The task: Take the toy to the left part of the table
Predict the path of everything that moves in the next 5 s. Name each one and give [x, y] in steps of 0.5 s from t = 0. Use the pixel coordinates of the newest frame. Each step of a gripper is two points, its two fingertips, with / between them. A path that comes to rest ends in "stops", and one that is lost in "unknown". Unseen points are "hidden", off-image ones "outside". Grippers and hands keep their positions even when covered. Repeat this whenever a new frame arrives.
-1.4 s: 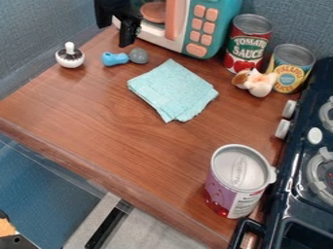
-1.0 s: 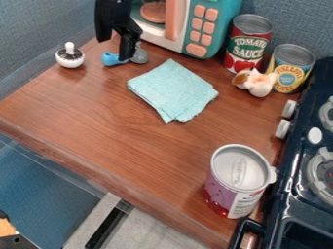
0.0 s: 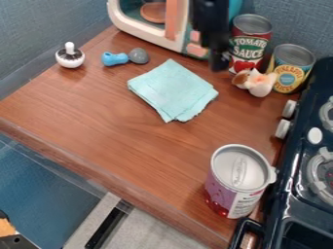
white and brown plush toy: [255, 83] [255, 83] [255, 83] [255, 83] [252, 85] [247, 89] [249, 89] [245, 86] [220, 76] [179, 70] [129, 69]
light blue cloth: [173, 90] [173, 90] [173, 90] [173, 90] [173, 90] [173, 90] [173, 90] [172, 90] [167, 89] stops
black robot gripper: [220, 70]/[203, 46] [240, 82]/[229, 56] [252, 75]/[243, 50] [262, 80]/[254, 56] [251, 94]/[245, 68] [242, 103]/[237, 77] [245, 99]/[242, 83] [241, 93]/[239, 83] [217, 79]/[215, 70] [178, 73]/[175, 64] [129, 72]/[125, 64]

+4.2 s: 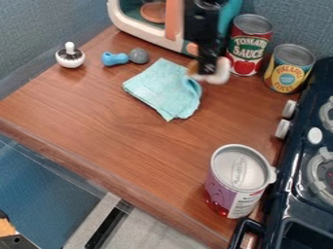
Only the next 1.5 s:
white and brown plush toy: [210, 71] [159, 70] [109, 68] [68, 67]
black robot gripper: [207, 74]/[205, 64] [159, 73]/[155, 64] [110, 72]/[105, 64] [71, 71]/[65, 63]

